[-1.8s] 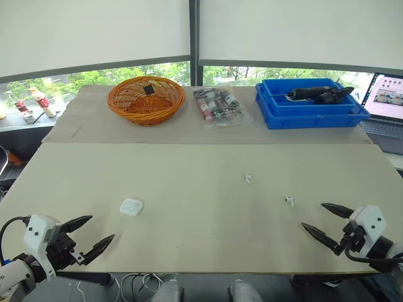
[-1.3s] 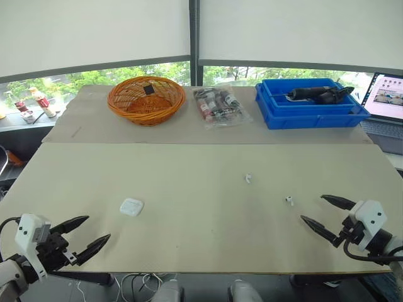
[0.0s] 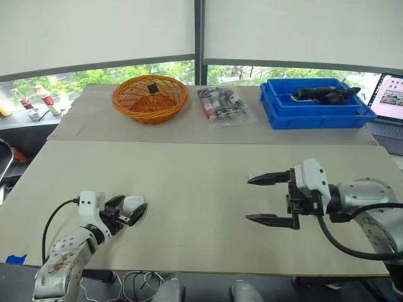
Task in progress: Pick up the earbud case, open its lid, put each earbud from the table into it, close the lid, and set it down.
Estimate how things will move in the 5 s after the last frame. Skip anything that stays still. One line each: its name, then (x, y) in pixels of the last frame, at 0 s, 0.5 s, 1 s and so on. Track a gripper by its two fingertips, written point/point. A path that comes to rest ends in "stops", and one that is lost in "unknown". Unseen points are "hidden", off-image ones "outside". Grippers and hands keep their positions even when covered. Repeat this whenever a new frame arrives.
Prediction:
white earbud case: (134, 205) (152, 205) (170, 205) (192, 202) (218, 198) (222, 198) (226, 198) (229, 207) (227, 208) (219, 210) (218, 203)
left gripper: (125, 196)/(147, 203) (146, 194)/(164, 206) (168, 193)/(181, 210) (194, 189)/(202, 212) (223, 184)/(225, 213) (211, 187)/(215, 216) (199, 191)/(205, 220) (217, 193)/(224, 222) (220, 203)/(225, 215) (214, 205)/(219, 216) (212, 201)/(218, 210)
right gripper: (247, 182)/(245, 216) (244, 182)/(241, 214) (242, 182)/(237, 211) (233, 187)/(226, 209) (222, 194)/(210, 209) (227, 195)/(216, 209) (232, 196)/(222, 208) (232, 201)/(227, 215) (230, 202)/(226, 216) (240, 199)/(240, 225) (232, 188)/(232, 219)

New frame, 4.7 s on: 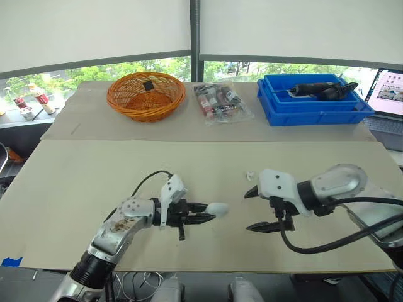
white earbud case: (217, 210) (219, 198) (220, 198) (222, 199) (210, 182) (204, 179) (200, 178) (200, 179) (200, 179) (200, 181) (201, 186)
left gripper: (211, 206)/(216, 216) (213, 197)/(220, 205) (214, 196)/(220, 204) (215, 200)/(222, 210) (204, 186)/(212, 193) (198, 183)/(207, 189) (195, 182)/(204, 187) (194, 182)/(203, 188) (194, 183)/(203, 189) (195, 185)/(203, 190) (195, 190)/(204, 196)
right gripper: (244, 198)/(246, 228) (225, 181)/(222, 213) (224, 171)/(220, 201) (231, 158)/(224, 187) (264, 172)/(253, 200) (334, 213)/(312, 230) (336, 207)/(312, 222) (302, 188)/(283, 202) (272, 182)/(260, 190) (252, 182)/(246, 188) (273, 212)/(271, 219)

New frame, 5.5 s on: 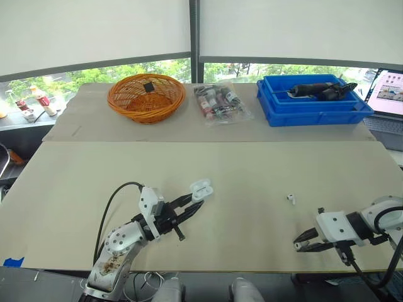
white earbud case: (201, 191) (202, 190) (203, 191) (204, 193) (205, 193) (205, 190) (208, 175) (211, 161) stops
white earbud: (301, 245) (306, 249) (308, 250) (308, 250) (308, 250) hidden (220, 159) (215, 153) hidden hidden hidden
left gripper: (195, 194)/(204, 201) (195, 194)/(204, 200) (196, 195)/(206, 201) (198, 197)/(207, 203) (198, 197)/(208, 203) (199, 194)/(209, 200) (203, 180)/(213, 185) (207, 166)/(217, 170) (208, 165)/(219, 169) (208, 166)/(219, 171) (209, 167)/(219, 173)
right gripper: (293, 242)/(297, 251) (294, 235)/(301, 255) (298, 231)/(307, 257) (301, 231)/(312, 258) (298, 234)/(304, 258) (289, 232)/(290, 237) (242, 175)/(238, 179) (218, 147)/(213, 148) (213, 149)/(208, 151) (212, 153)/(207, 154) (212, 156)/(206, 158)

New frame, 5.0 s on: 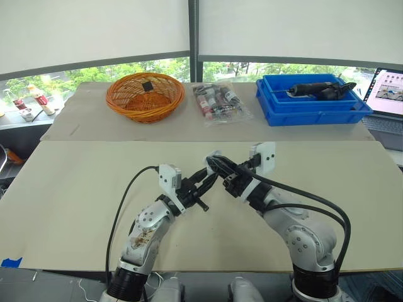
white earbud case: (213, 163) (213, 163) (214, 164) (214, 168) (215, 169) (215, 170) (216, 171) (215, 174) (216, 187) (217, 191) (219, 192)
white earbud: hidden hidden (212, 167) (212, 171) (213, 173) (214, 174) (214, 175) (213, 178) (213, 192) (215, 195) (216, 196)
white earbud: hidden (292, 201) hidden (292, 201) (292, 201) (292, 201) (291, 201) (288, 201) (313, 242) (316, 243) (322, 246)
left gripper: (209, 167)/(219, 173) (208, 168)/(219, 174) (210, 168)/(220, 173) (208, 172)/(218, 177) (209, 173)/(219, 179) (209, 174)/(219, 179) (210, 175)/(219, 180) (210, 177)/(219, 183) (210, 191)/(219, 197) (211, 194)/(219, 201) (212, 195)/(221, 202)
right gripper: (212, 156)/(206, 158) (212, 158)/(199, 164) (240, 153)/(223, 164) (318, 198)/(298, 211) (343, 214)/(315, 226) (317, 204)/(295, 210) (294, 196)/(279, 198) (285, 197)/(281, 201) (301, 239)/(304, 248) (307, 240)/(310, 249) (309, 232)/(317, 253)

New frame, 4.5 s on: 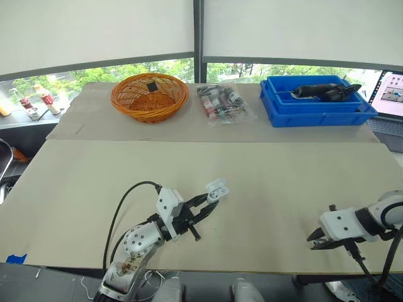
white earbud case: (217, 191) (219, 192) (220, 194) (220, 194) (220, 192) (220, 181) (220, 173) (220, 171) (223, 174) (235, 189) (251, 207)
white earbud: (215, 195) (216, 196) (217, 198) (217, 198) (217, 196) (218, 185) (218, 177) (218, 175) (220, 178) (232, 193) (246, 208)
white earbud: (316, 243) (322, 246) (323, 247) hidden hidden (235, 162) (231, 161) (226, 162) (227, 169) (240, 189) (256, 208)
left gripper: (211, 194)/(219, 201) (212, 195)/(221, 202) (213, 198)/(223, 204) (213, 198)/(223, 204) (214, 195)/(222, 202) (214, 185)/(223, 191) (214, 177)/(223, 183) (214, 175)/(224, 181) (216, 178)/(226, 184) (227, 192)/(236, 200) (241, 207)/(249, 219)
right gripper: (307, 240)/(310, 249) (309, 232)/(317, 253) (316, 229)/(323, 254) (313, 233)/(317, 253) (304, 233)/(304, 240) (254, 178)/(251, 185) (231, 155)/(225, 161) (227, 157)/(222, 163) (232, 156)/(225, 163) (260, 136)/(248, 150) (266, 151)/(259, 161)

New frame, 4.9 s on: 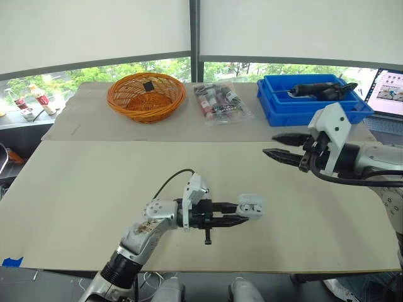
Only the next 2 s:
white earbud case: (251, 207) (249, 207) (241, 203) (232, 199) (225, 196)
left gripper: (241, 207)/(249, 219) (237, 204)/(246, 217) (216, 195)/(223, 212) (194, 185)/(201, 207) (177, 177)/(183, 203)
right gripper: (271, 138)/(262, 150) (252, 190)/(252, 194) (256, 184)/(256, 199) (261, 179)/(260, 204) (265, 174)/(263, 208)

